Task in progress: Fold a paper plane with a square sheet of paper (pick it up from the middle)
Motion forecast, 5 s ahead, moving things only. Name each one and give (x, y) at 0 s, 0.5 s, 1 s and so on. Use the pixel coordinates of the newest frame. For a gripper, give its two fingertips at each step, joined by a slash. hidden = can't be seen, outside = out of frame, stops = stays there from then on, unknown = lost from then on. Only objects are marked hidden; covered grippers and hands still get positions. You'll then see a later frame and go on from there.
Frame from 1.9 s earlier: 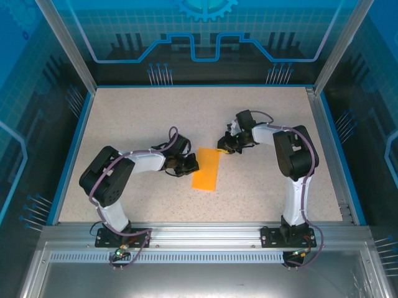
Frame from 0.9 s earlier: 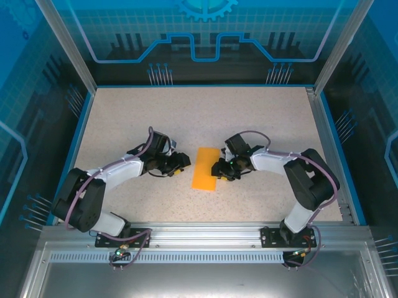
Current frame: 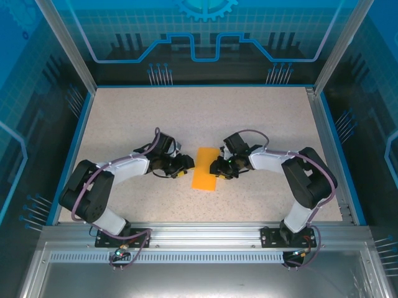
robot's left gripper: (186, 172)/(194, 168) (189, 171)/(197, 166) (190, 171)/(198, 166) (190, 171)/(198, 166) (189, 172)/(198, 167) (191, 172)/(200, 166) (194, 174)/(202, 169) (197, 173)/(203, 169) (200, 170)/(202, 168) stops
robot's right gripper: (211, 173)/(216, 175) (213, 175)/(218, 177) (212, 173)/(217, 175) (213, 175)/(218, 177) (212, 174)/(217, 175) (213, 174)/(218, 176) (213, 174)/(218, 176) (213, 174)/(218, 176) (213, 170)/(223, 173) (194, 188)/(205, 180) (196, 186)/(204, 179)

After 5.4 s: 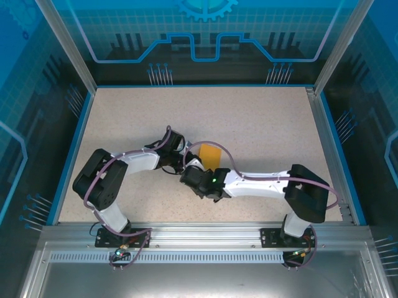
robot's left gripper: (199, 170)/(202, 168) (193, 169)/(198, 167) (196, 184)/(198, 183) (194, 184)/(196, 183) stops
robot's right gripper: (203, 181)/(204, 180) (210, 175)/(210, 175) (212, 175)/(212, 175) (212, 174)/(212, 174) (210, 170)/(210, 170) (211, 172)/(211, 172) (213, 170)/(213, 170) stops

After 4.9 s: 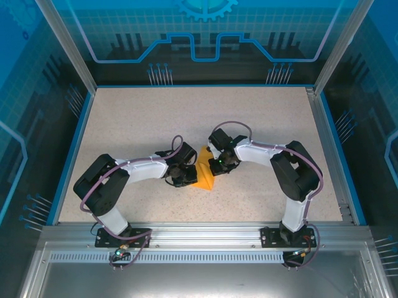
robot's left gripper: (192, 182)/(194, 182) (192, 182)/(194, 182) (192, 182)/(194, 182) (192, 182)/(195, 182) (201, 162)/(201, 162) (205, 167)/(205, 166) (204, 172)/(204, 172) stops
robot's right gripper: (215, 173)/(215, 173) (215, 173)/(215, 173) (215, 173)/(215, 173) (215, 173)/(215, 173) (215, 173)/(215, 173) (215, 173)/(215, 173) (215, 173)/(215, 173) (214, 166)/(220, 165) (204, 178)/(204, 178) (205, 180)/(205, 180) (207, 183)/(207, 184)

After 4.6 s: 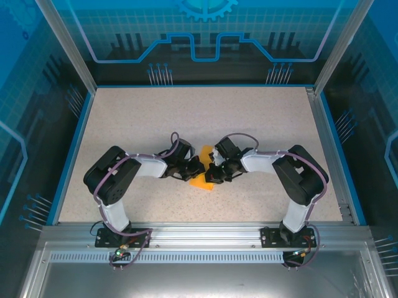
robot's left gripper: (204, 173)/(205, 172) (205, 173)/(205, 173) (205, 174)/(205, 173) (205, 174)/(205, 174) (205, 174)/(205, 174) (204, 173)/(204, 172) (195, 164)/(195, 164) (200, 159)/(200, 158) (203, 173)/(203, 173) stops
robot's right gripper: (206, 182)/(206, 182) (207, 184)/(207, 184) (211, 188)/(211, 188) (218, 193)/(218, 193) (211, 183)/(211, 183) (212, 186)/(212, 186) (212, 186)/(212, 186) (212, 186)/(212, 186) (212, 186)/(212, 186) (205, 179)/(205, 179) (210, 189)/(211, 189)

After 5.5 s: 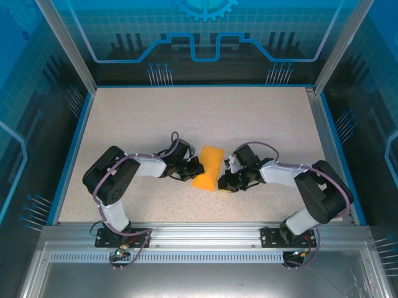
folded orange paper: (208, 168) (208, 168) (208, 169) (208, 170) (208, 171) (208, 171) (208, 171) (208, 171) (208, 171) (216, 162) (225, 151)
robot's left gripper: (203, 173)/(204, 173) (203, 173)/(204, 173) (197, 168)/(197, 168) (192, 156)/(192, 155) (203, 167)/(203, 167) (202, 170)/(203, 170) (202, 171)/(203, 171) (202, 171)/(202, 171) (201, 171)/(202, 171) (201, 169)/(202, 168) (182, 160)/(183, 159)
robot's right gripper: (218, 188)/(219, 189) (208, 184)/(209, 184) (209, 185)/(209, 185) (209, 186)/(211, 186) (217, 174)/(224, 177) (214, 175)/(220, 179) (213, 175)/(220, 178) (212, 173)/(218, 177) (211, 172)/(217, 175) (211, 173)/(214, 174) (220, 152)/(220, 153)

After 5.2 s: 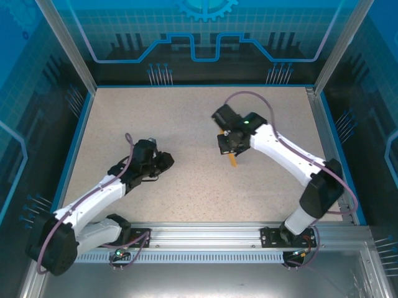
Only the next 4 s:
folded orange paper: (228, 147) (216, 165) (207, 173) (207, 174) (206, 174) (203, 174) stops
robot's left gripper: (168, 162)/(172, 160) (152, 168)/(157, 164) (167, 168)/(172, 164) (194, 156)/(198, 154) (195, 159)/(197, 158) (193, 153)/(198, 151) (195, 168)/(199, 166) (195, 172)/(199, 170) (196, 172)/(200, 170)
robot's right gripper: (229, 147)/(230, 147) (203, 174)/(208, 171) (207, 171)/(209, 172) (199, 179)/(199, 179) (196, 188)/(197, 188) (199, 176)/(203, 177) (212, 185)/(217, 186) (213, 188)/(220, 189) (208, 186)/(213, 188)

